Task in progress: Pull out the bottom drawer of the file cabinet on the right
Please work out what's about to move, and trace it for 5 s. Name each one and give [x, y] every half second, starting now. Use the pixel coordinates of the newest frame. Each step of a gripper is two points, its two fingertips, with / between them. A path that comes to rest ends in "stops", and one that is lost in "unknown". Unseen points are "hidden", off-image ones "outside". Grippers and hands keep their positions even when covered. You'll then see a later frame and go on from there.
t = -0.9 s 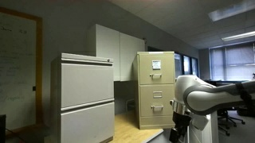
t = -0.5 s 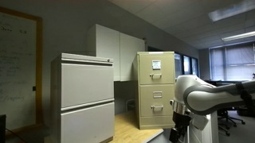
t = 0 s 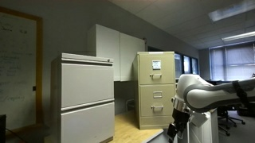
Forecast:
gripper: [179, 137]/outside [178, 116]/[169, 115] [169, 106]/[160, 99] [164, 106]/[157, 99] [166, 109]/[160, 102] [164, 113]/[158, 106] [164, 114]/[158, 109] [161, 111]/[158, 109] [161, 111]/[158, 109] [161, 111]/[157, 109] [163, 113]/[159, 111]

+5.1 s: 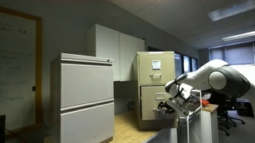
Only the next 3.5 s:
beige metal file drawer: [160, 102] [163, 106] [166, 109] [169, 112] stops
gripper: [163, 114]/[160, 112] [167, 119]/[164, 116] [173, 126]/[169, 123] [178, 132]/[174, 128] [181, 132]/[172, 124] [183, 131]/[172, 123] [186, 125]/[175, 117] [196, 115]/[183, 108]

